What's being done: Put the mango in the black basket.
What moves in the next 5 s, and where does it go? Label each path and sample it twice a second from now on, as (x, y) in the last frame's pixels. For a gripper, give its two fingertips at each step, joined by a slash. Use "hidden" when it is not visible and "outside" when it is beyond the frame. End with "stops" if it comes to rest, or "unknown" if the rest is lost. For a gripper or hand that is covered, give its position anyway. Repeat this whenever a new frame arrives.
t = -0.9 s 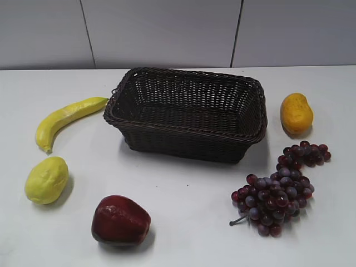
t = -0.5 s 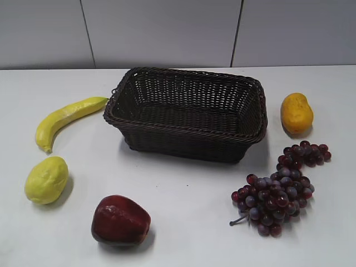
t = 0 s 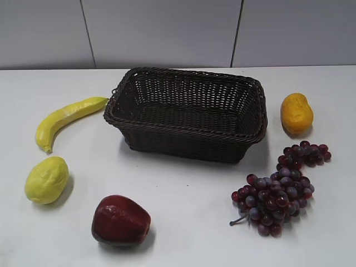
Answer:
orange mango: (296, 113) (296, 113) (296, 113) (296, 113) (296, 113) (296, 113) (283, 65) (258, 47) (222, 105) (211, 115) (207, 116)
black robot gripper: outside outside outside outside (285, 100)/(319, 101) (281, 114)/(315, 115) (263, 68)/(301, 68) (237, 50)/(277, 49) (204, 110)/(238, 106) (214, 80)/(246, 72) (225, 48)/(258, 36)

